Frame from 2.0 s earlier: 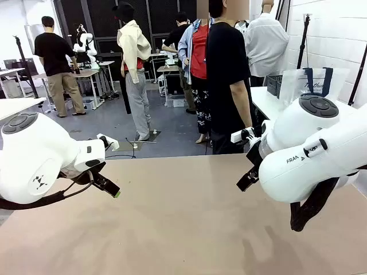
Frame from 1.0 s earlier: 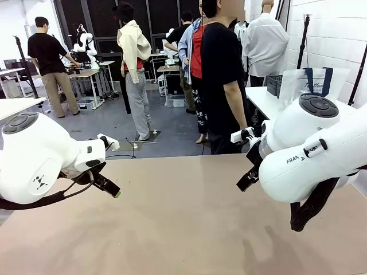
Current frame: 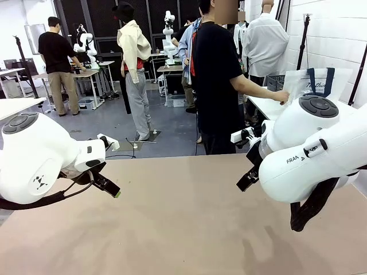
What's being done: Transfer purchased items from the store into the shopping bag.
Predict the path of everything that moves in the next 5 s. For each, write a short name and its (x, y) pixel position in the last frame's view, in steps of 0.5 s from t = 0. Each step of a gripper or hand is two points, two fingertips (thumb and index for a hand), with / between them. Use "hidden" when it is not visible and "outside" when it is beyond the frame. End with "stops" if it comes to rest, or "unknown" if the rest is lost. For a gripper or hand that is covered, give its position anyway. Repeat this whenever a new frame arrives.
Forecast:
translucent tote bag with navy handles: (317, 91) (313, 82) (279, 77) (234, 111) (197, 146) (190, 165) (189, 169) stops
hand on the left: (288, 93)/(288, 97) (283, 84)/(283, 88) (246, 82)/(247, 87) (208, 102)/(209, 107) (187, 122)/(185, 129) (180, 142)/(179, 149) (177, 147)/(175, 155) (175, 149)/(173, 157) (173, 150)/(171, 158) (170, 155)/(167, 162) (170, 158)/(167, 164)
hand on the right: outside (254, 103)/(253, 112) (250, 102)/(253, 108) outside (218, 155)/(218, 160) (212, 171)/(215, 178) (219, 165)/(222, 172) (229, 153)/(231, 160) (240, 147)/(245, 152) (232, 145)/(236, 150) (218, 140)/(220, 147)
robot's left gripper: (118, 196)/(100, 185) (118, 196)/(100, 185) (118, 196)/(100, 185) (118, 196)/(100, 185) (118, 196)/(100, 185) (118, 196)/(100, 185) (118, 196)/(100, 185) (118, 196)/(100, 185) (118, 196)/(100, 185) (119, 196)/(100, 185) (132, 185)/(114, 179)
robot's right gripper: (260, 176)/(240, 189) (260, 176)/(240, 189) (260, 176)/(240, 189) (260, 176)/(240, 189) (260, 176)/(240, 189) (260, 176)/(240, 189) (260, 176)/(240, 189) (260, 176)/(240, 189) (260, 176)/(240, 189) (259, 176)/(240, 190) (241, 169)/(221, 180)

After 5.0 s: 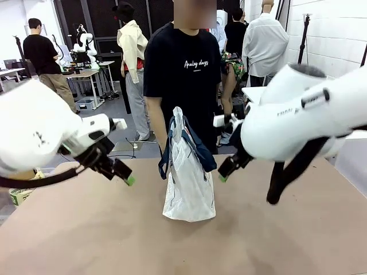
dark gray plastic basket: hidden (303, 92) (303, 92) (303, 92) (303, 92) (300, 92) (294, 89) (290, 87) (288, 95) (293, 100) (287, 116)
brown spiral notebook: hidden (299, 92) (299, 92) (299, 92) (299, 92) (296, 92) (290, 89) (285, 88) (283, 95) (284, 96) (278, 110)
hand on the left: (170, 158)/(167, 164) (190, 146)/(187, 154) (236, 137)/(233, 144) (259, 124)/(254, 132) (271, 108)/(265, 118) (284, 96)/(285, 103) (285, 89)/(289, 94) (278, 88)/(283, 94) (270, 93)/(275, 99) (266, 96)/(272, 103) (252, 107)/(259, 116)
hand on the right: (218, 140)/(220, 147) outside (253, 92)/(251, 99) (276, 84)/(275, 95) (285, 83)/(282, 93) (284, 82)/(284, 91) outside (264, 79)/(267, 85) outside (265, 84)/(267, 89) (263, 93)/(262, 98)
robot's left gripper: (132, 185)/(114, 179) (145, 143)/(124, 143) (155, 135)/(134, 136) (161, 129)/(136, 134) (168, 132)/(143, 139) (172, 132)/(146, 140) (173, 133)/(147, 141) (174, 137)/(148, 145) (175, 141)/(149, 149) (175, 142)/(151, 150) (175, 143)/(152, 150)
robot's right gripper: (241, 169)/(221, 180) (230, 128)/(208, 135) (224, 110)/(201, 116) (224, 111)/(200, 115) (212, 115)/(188, 117) (206, 120)/(181, 119) (204, 118)/(179, 116) (202, 119)/(177, 118) (204, 131)/(179, 130) (205, 133)/(180, 132) (203, 134)/(180, 133)

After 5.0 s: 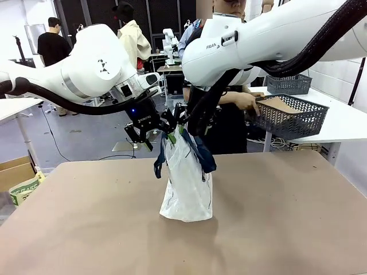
translucent tote bag with navy handles: (186, 170) (185, 167) (182, 163) (179, 160) (175, 155) (174, 154) (177, 159) (180, 162) stops
dark gray plastic basket: (287, 116) (282, 132) (280, 147) (280, 162) (284, 174) (287, 177) stops
brown spiral notebook: (278, 110) (272, 121) (270, 134) (270, 148) (272, 159) (273, 163) (273, 164) (270, 157) (265, 141) (250, 123) (236, 109)
yellow tape measure: hidden hidden hidden (286, 167) (289, 172) (291, 175) stops
red-handled tool: hidden (291, 142) (292, 153) (294, 166) (298, 177) (300, 181) stops
small tape dispenser: hidden hidden hidden (297, 187) (302, 193) (305, 198) stops
hand on the left: (252, 107)/(259, 116) (244, 114)/(249, 124) (242, 124)/(244, 135) (242, 135)/(241, 148) (243, 143)/(242, 157) (246, 141)/(239, 157) (246, 131)/(241, 142) (251, 122)/(247, 137) (250, 111)/(247, 126) (235, 109)/(235, 119) (220, 109)/(223, 117)
hand on the right: (263, 93)/(262, 98) (258, 103)/(261, 107) (257, 114)/(260, 118) (256, 125)/(259, 129) (259, 133)/(263, 137) (269, 125)/(274, 133) (276, 146)/(289, 150) (277, 143)/(289, 144) (259, 105)/(263, 114) (269, 130)/(277, 139) (283, 161)/(296, 169)
robot's left gripper: (175, 143)/(152, 150) (170, 146)/(159, 149) (155, 150)/(154, 150) (135, 153)/(135, 153) (125, 154)/(125, 154) (117, 155)/(117, 155) (125, 155)/(124, 155) (133, 157)/(133, 157) stops
robot's right gripper: (203, 134)/(180, 133) (194, 138)/(185, 137) (203, 137)/(203, 137) (222, 136)/(222, 136) (223, 133)/(223, 134) (225, 132)/(224, 132) (226, 137)/(226, 137) (224, 142)/(224, 142) stops

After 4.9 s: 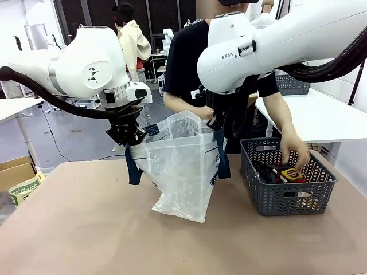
brown spiral notebook: (236, 109) hidden hidden hidden (176, 78) (175, 99) (174, 120) (175, 143) (178, 172) (181, 184) (181, 185)
small black device: (283, 169) (279, 166) (272, 165) (268, 159) (273, 136) (271, 129) (269, 119) (266, 107) (242, 89) (178, 84) hidden
red and black pen: (278, 175) (278, 175) (278, 175) (279, 170) (281, 144) (279, 135) (278, 125) (273, 115) (240, 102) (176, 99) hidden
hand on the left: (221, 109)/(224, 117) (218, 108)/(221, 116) (216, 107)/(218, 115) (200, 93)/(204, 101) (171, 62)/(168, 66) (170, 85)/(168, 92) (166, 102)/(169, 107) (163, 121)/(170, 126) (164, 134)/(168, 138) (165, 89)/(159, 93) (189, 97)/(187, 102)
hand on the right: (285, 162)/(298, 170) (275, 158)/(290, 169) (265, 157)/(282, 170) (261, 151)/(277, 166) (264, 133)/(279, 146) (262, 125)/(277, 138) (261, 117)/(276, 127) (260, 107)/(273, 115) (241, 92)/(242, 103) (185, 79)/(181, 96) (215, 96)/(214, 108)

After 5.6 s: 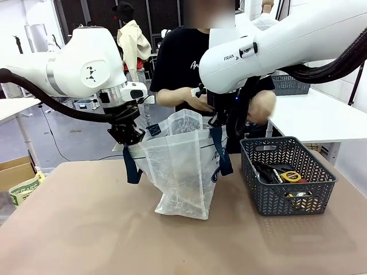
yellow tape measure: (291, 177) (290, 178) (285, 174) (284, 171) (282, 169) (282, 165) (284, 163) hidden (184, 101) (191, 163) (195, 203)
red-handled tool: (302, 182) (300, 182) (292, 181) (291, 180) (290, 179) (292, 178) (294, 177) hidden (182, 117) (184, 167) (186, 201)
white marker with black cap: (279, 178) (279, 180) (278, 180) (278, 180) (278, 176) (273, 163) (252, 116) (190, 89) (170, 84) (172, 93) (178, 116)
hand on the left: (218, 105)/(221, 113) (268, 163)/(267, 170) (270, 173)/(264, 182) (270, 172)/(265, 179) (271, 164)/(266, 174) (266, 149)/(262, 161) (238, 111)/(236, 118) (186, 82)/(185, 90) (170, 78)/(168, 86) (173, 83)/(169, 92) (183, 106)/(173, 114)
hand on the right: (250, 116)/(252, 123) (277, 176)/(303, 181) (275, 178)/(299, 181) (277, 174)/(291, 177) (276, 168)/(287, 174) (280, 164)/(291, 172) (288, 177)/(300, 177) outside (177, 105)/(188, 118) (178, 106)/(181, 119) (190, 81)/(187, 99)

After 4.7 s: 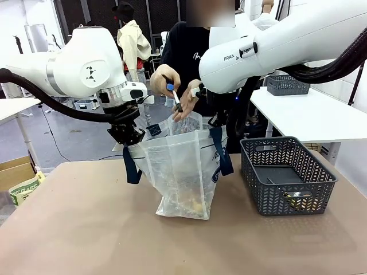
yellow utility knife: (290, 198) (290, 198) (290, 198) (290, 198) (290, 198) (285, 192) (277, 175) (270, 153) (220, 117) (171, 98) (166, 110)
small tape dispenser: (303, 199) (303, 199) (303, 199) (303, 199) (303, 199) (303, 199) (297, 182) (288, 154) (240, 121) (194, 109) (192, 125)
hand on the left: (176, 87)/(172, 96) (185, 117)/(171, 125) (205, 109)/(199, 118) (246, 137)/(246, 146) (267, 170)/(265, 179) (274, 171)/(268, 181) (273, 157)/(265, 168) (262, 139)/(258, 146) (214, 107)/(212, 114) (171, 88)/(167, 96) (171, 95)/(165, 104)
hand on the right: (178, 107)/(176, 120) (196, 88)/(195, 100) (244, 130)/(249, 135) (277, 163)/(285, 166) (279, 170)/(286, 172) (284, 157)/(291, 162) (285, 144)/(293, 149) (281, 135)/(287, 138) (237, 107)/(241, 115) (190, 95)/(196, 104) (185, 114)/(192, 118)

